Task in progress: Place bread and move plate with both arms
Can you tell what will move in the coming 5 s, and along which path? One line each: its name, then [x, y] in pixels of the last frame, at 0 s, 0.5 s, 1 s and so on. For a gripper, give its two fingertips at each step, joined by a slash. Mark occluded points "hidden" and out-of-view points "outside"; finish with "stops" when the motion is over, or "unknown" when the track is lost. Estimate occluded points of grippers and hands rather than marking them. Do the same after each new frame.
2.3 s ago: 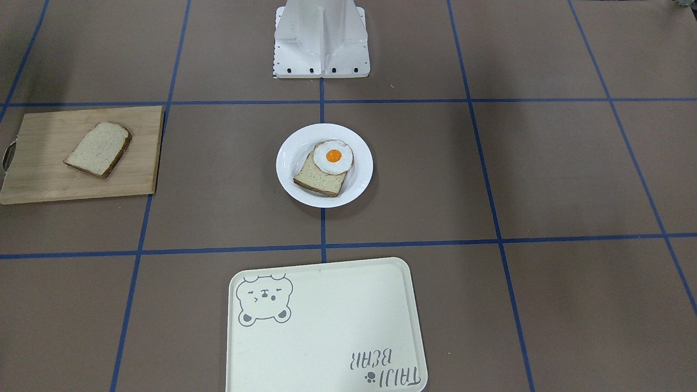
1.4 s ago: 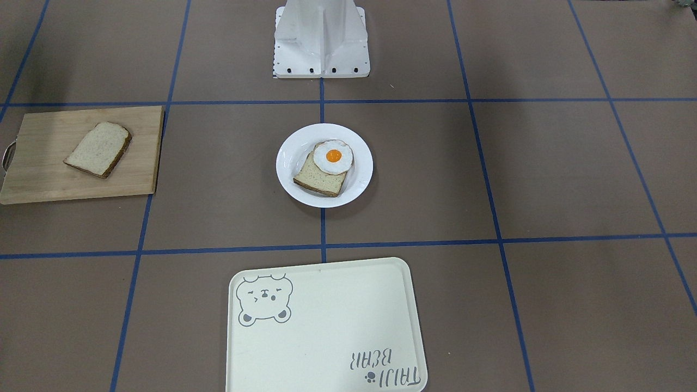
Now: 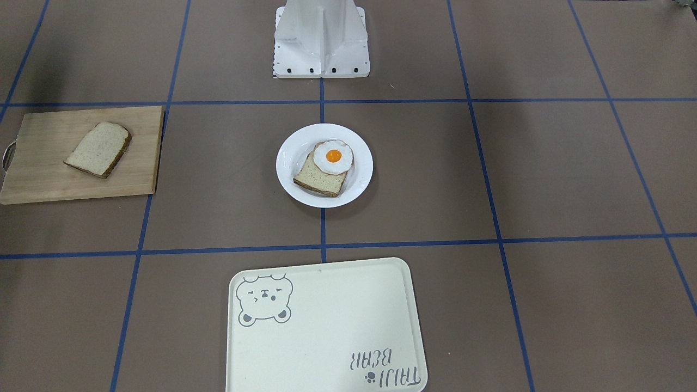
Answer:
plain bread slice: [99, 149] [99, 149] [99, 149] [99, 149] [99, 149] [98, 149] [99, 149] [105, 152] [111, 154] [153, 158] [236, 158]
robot's right gripper: outside [37, 140]/[5, 140] [73, 150]/[46, 147] [81, 150]/[59, 148] [82, 153]/[66, 151] [84, 154]/[71, 153] [80, 154]/[78, 154] [73, 150]/[71, 150] [78, 149]/[77, 149] [119, 157]/[118, 158] [211, 155]/[211, 156]

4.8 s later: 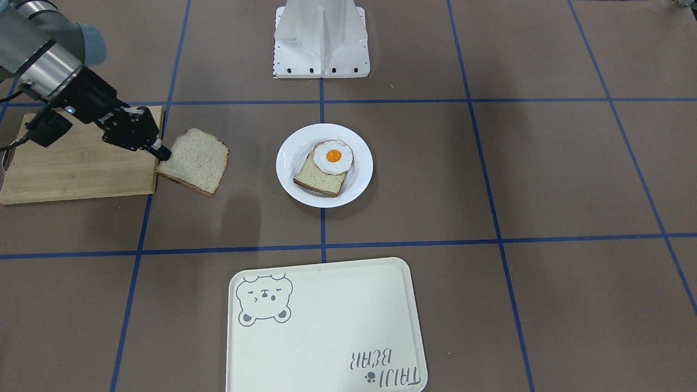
plain bread slice: [194, 162] [292, 153] [328, 161] [331, 167] [329, 168] [327, 170] stops
robot's left gripper: outside outside outside outside outside outside/[689, 114] [599, 146]/[566, 124] [473, 153]/[445, 137] [409, 161]/[385, 150] [376, 164]/[359, 158] [370, 171]/[357, 168]
robot's right gripper: [167, 158]/[166, 158] [273, 149]/[272, 149] [317, 154]/[317, 155] [312, 164]/[312, 164] [306, 164]/[285, 171] [238, 201]/[199, 204] [83, 217]/[33, 221] outside outside outside outside

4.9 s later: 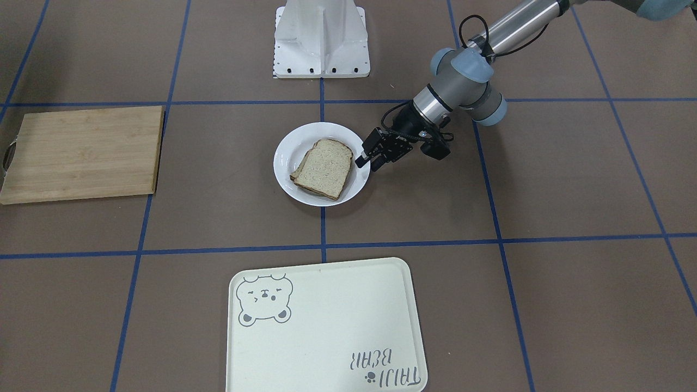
plain bread slice: [323, 169] [321, 168] [319, 168] [316, 167] [310, 166] [305, 164] [308, 204] [316, 266] [326, 321] [329, 331] [331, 334]
round white plate: [321, 164] [319, 164] [317, 164] [315, 163] [309, 161] [304, 160] [304, 199] [308, 262] [316, 317] [319, 327] [320, 330]
bread slice with fried egg: [320, 168] [318, 168] [316, 168] [313, 167] [307, 165] [301, 163] [304, 202] [310, 263] [319, 318] [322, 328] [324, 331]
robot's left gripper: [371, 170]/[358, 167] [366, 171]/[355, 168] [361, 170]/[356, 169] [359, 167]/[353, 166] [354, 162]/[349, 161] [345, 156]/[344, 156] [335, 151]/[334, 150] [337, 200]/[336, 200] [351, 282]/[350, 282] [353, 293]/[352, 294] [365, 260]/[346, 264]

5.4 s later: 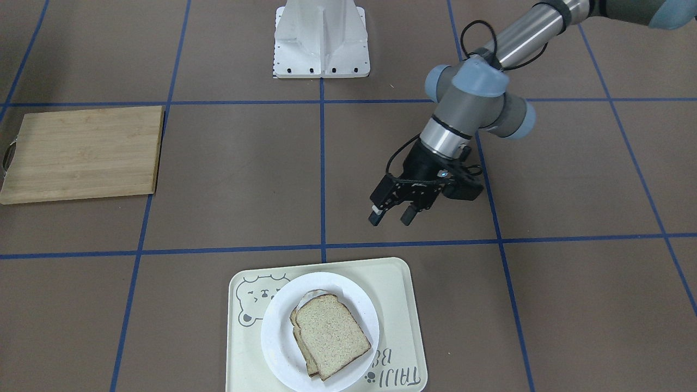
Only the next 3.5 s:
robot's left gripper: [399, 226]/[370, 227] [568, 203]/[530, 194] outside/[671, 168] outside outside outside stops

